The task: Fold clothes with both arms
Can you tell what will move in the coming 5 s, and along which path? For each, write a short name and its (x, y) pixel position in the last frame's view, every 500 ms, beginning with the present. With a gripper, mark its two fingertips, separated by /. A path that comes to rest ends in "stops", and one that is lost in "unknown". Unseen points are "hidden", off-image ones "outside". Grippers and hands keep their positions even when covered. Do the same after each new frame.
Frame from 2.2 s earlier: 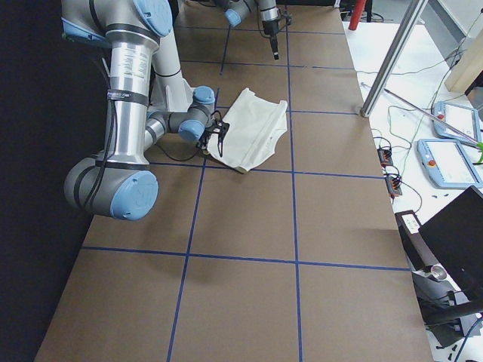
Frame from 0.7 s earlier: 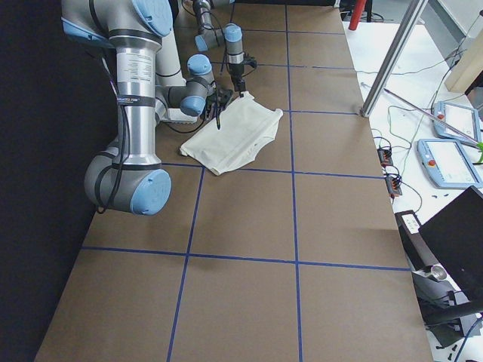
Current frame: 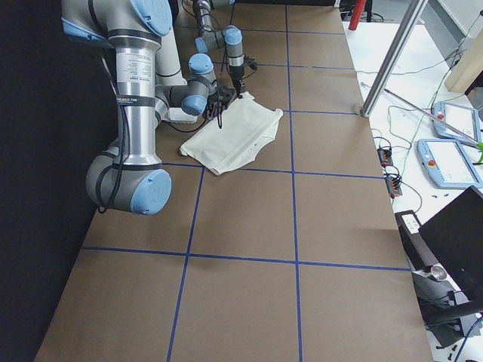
cream white shirt: (233, 134) (243, 129) (256, 121) (267, 116) (277, 113) stops
robot's left gripper: (238, 96)/(241, 99) (244, 96)/(244, 96) (269, 90)/(270, 90) (306, 90)/(306, 90) (315, 94)/(315, 94) (317, 93)/(317, 93) (316, 84)/(319, 90) (299, 70)/(301, 78) (283, 55)/(284, 61) (281, 54)/(281, 61) (279, 56)/(280, 62)
robot's right gripper: (220, 103)/(212, 119) (221, 104)/(212, 120) (222, 105)/(214, 121) (223, 107)/(214, 122) (224, 108)/(215, 124) (226, 108)/(217, 123) (228, 109)/(220, 124) (233, 99)/(228, 113) (237, 101)/(235, 113) (235, 107)/(236, 116) (234, 111)/(235, 120)

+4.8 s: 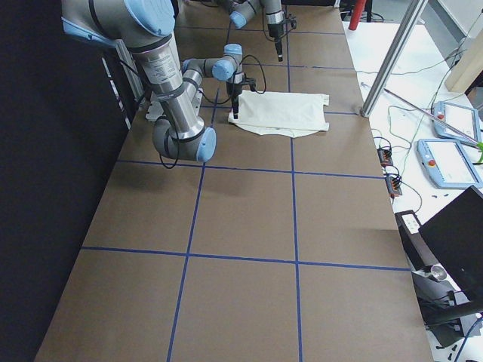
robot's right gripper: (235, 110)/(236, 118) (234, 114)/(235, 122) (234, 116)/(235, 124) (236, 119)/(237, 128) (237, 126)/(239, 135) (237, 131)/(239, 140) (254, 119)/(256, 129) (274, 125)/(276, 135) (278, 129)/(280, 138) (282, 136)/(285, 146) (287, 135)/(291, 145)

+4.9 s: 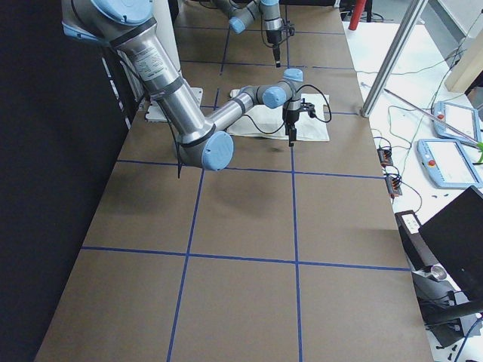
robot's left gripper: (278, 62)/(278, 68) (263, 71)/(266, 76) (237, 85)/(242, 92) (230, 90)/(236, 96) (233, 91)/(237, 97) (234, 93)/(237, 97) (235, 94)/(235, 94) (233, 90)/(234, 90) stops
robot's right gripper: (287, 136)/(290, 147) (282, 121)/(285, 133) (268, 110)/(269, 124) (265, 106)/(265, 121) (263, 107)/(263, 121) (262, 108)/(263, 122) (262, 108)/(262, 122) (255, 102)/(251, 116) (244, 101)/(235, 114) (234, 110)/(223, 120) (233, 119)/(222, 128)

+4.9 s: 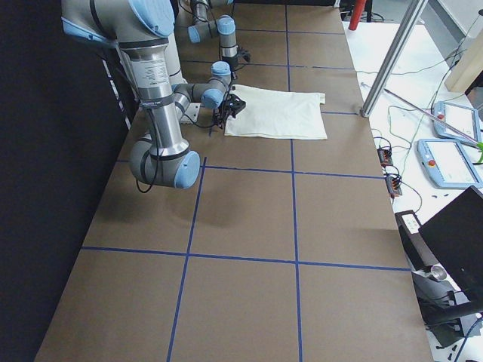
cream white shirt: (275, 115) (275, 115) (275, 115) (275, 114) (276, 114) (277, 113) (271, 112) (262, 110) (258, 109) (262, 110) (266, 111)
robot's left gripper: (233, 90)/(233, 90) (232, 90)/(233, 90) (233, 90)/(233, 91) (233, 90)/(233, 91) (233, 90)/(233, 91) (233, 90)/(233, 91) (226, 84)/(226, 84) (212, 73)/(212, 73) (219, 72)/(219, 72) (245, 73)/(245, 73) (262, 81)/(263, 81)
robot's right gripper: (233, 118)/(222, 128) (234, 122)/(222, 131) (235, 122)/(224, 131) (234, 123)/(225, 131) (233, 124)/(230, 127) (236, 118)/(236, 119) (228, 110)/(228, 111) (213, 101)/(212, 102) (223, 99)/(222, 100) (243, 103)/(242, 103) (262, 109)/(262, 109)

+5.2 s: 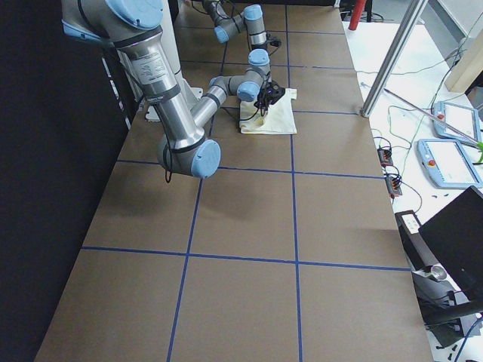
cream white shirt: (268, 111) (276, 112) (281, 114) (283, 113) (284, 112) (285, 112) (285, 112) (284, 112) stops
robot's left gripper: (266, 82)/(267, 82) (273, 84)/(273, 84) (277, 86)/(277, 87) (279, 86)/(279, 86) (293, 77)/(297, 79) (286, 80)/(292, 83) (271, 85)/(278, 87) (264, 89)/(270, 90) (258, 93)/(264, 95) (257, 93)/(263, 96) (260, 89)/(266, 92)
robot's right gripper: (270, 110)/(269, 110) (285, 114)/(284, 114) (292, 114)/(291, 114) (294, 111)/(293, 112) (308, 111)/(299, 119) (311, 108)/(299, 119) (315, 110)/(303, 122) (314, 111)/(304, 123) (315, 111)/(304, 124) stops

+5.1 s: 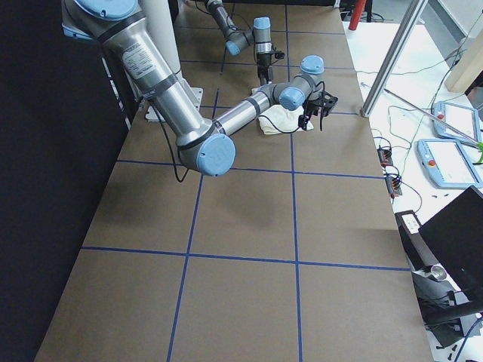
robot's left gripper: (262, 88)/(267, 90) (279, 68)/(283, 71) (297, 33)/(298, 39) (300, 0)/(295, 9) outside/(283, 1) outside outside stops
robot's right gripper: (315, 115)/(305, 129) (308, 134)/(301, 149) (302, 182)/(301, 202) (285, 229)/(289, 255) (269, 244)/(272, 272) (267, 239)/(268, 268) (267, 239)/(268, 267) (267, 240)/(268, 268) (268, 234)/(269, 262) (270, 228)/(270, 255) (269, 227)/(270, 254)

